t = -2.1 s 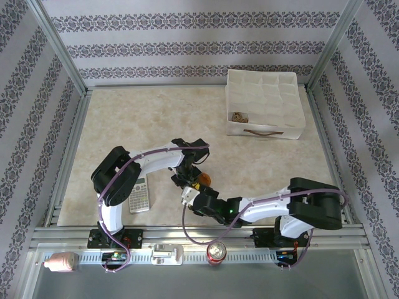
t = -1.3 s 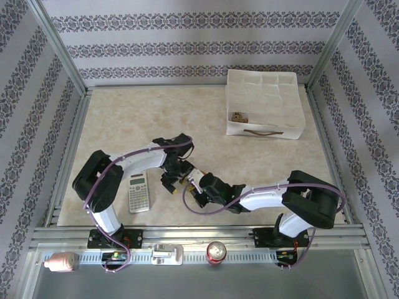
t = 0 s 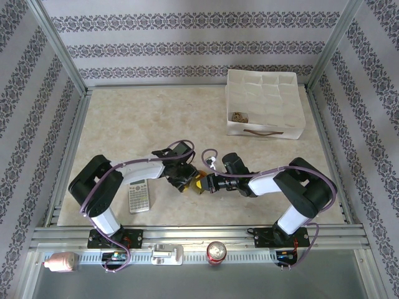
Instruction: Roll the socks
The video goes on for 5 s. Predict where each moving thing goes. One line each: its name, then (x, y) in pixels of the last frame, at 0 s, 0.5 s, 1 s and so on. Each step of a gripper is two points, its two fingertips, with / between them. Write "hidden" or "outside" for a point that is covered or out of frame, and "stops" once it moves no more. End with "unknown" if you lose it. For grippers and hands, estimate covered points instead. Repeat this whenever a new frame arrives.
olive and orange rolled socks: (197, 182) (191, 188) (187, 188) (186, 188) hidden hidden (195, 178) (199, 159) (201, 143) stops
robot's left gripper: (187, 187)/(197, 178) (182, 188)/(184, 187) (179, 190)/(182, 189) (178, 187)/(182, 184) (171, 180)/(185, 165) (178, 180)/(189, 168) (187, 180)/(196, 172) (198, 160)/(200, 158) (199, 143)/(200, 140) stops
robot's right gripper: (200, 184)/(200, 184) (198, 195)/(206, 185) (187, 199)/(194, 186) (187, 190)/(187, 189) (190, 186)/(190, 186) (193, 181)/(193, 181) (198, 180)/(198, 180) (205, 164)/(213, 166) (203, 145)/(209, 160) (199, 138)/(203, 155) (200, 136)/(204, 152)

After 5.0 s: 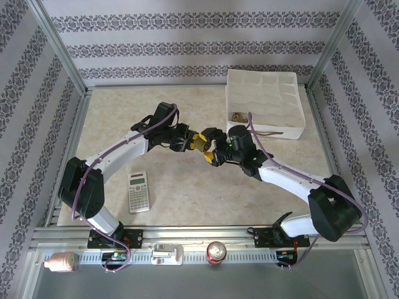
olive and orange rolled socks: (201, 143) (200, 143) (200, 143) (200, 143) (201, 143) (203, 141) (235, 123) (255, 113) (258, 115) (260, 119) (257, 122)
robot's left gripper: (198, 144)/(199, 140) (196, 144)/(198, 140) (196, 144)/(197, 140) (197, 144)/(198, 141) (198, 144)/(199, 141) (199, 147)/(202, 135) (181, 138)/(189, 123) (162, 138)/(172, 127) (158, 141)/(168, 131) (151, 122)/(163, 115) (149, 122)/(161, 115)
robot's right gripper: (200, 136)/(204, 153) (194, 138)/(198, 154) (195, 137)/(199, 149) (196, 140)/(202, 152) (200, 138)/(203, 148) (206, 139)/(206, 139) (257, 100)/(258, 100) (260, 116)/(261, 116) (263, 105)/(264, 106) (262, 116)/(263, 116) (255, 123)/(255, 123)

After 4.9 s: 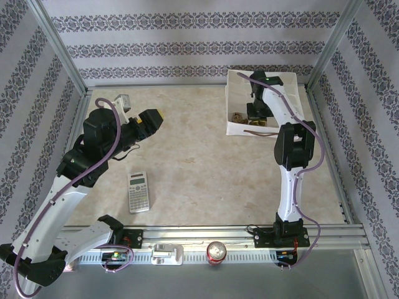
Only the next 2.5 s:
robot's left gripper: (149, 121)/(161, 114) (149, 123)/(163, 116) (130, 131)/(150, 118) (103, 159)/(128, 154) (106, 160)/(129, 156) (111, 146)/(132, 143)
robot's right gripper: (257, 121)/(258, 121) (249, 121)/(263, 121) (261, 114)/(289, 113) (259, 151)/(281, 149) (258, 136)/(279, 136) (258, 133)/(280, 133)

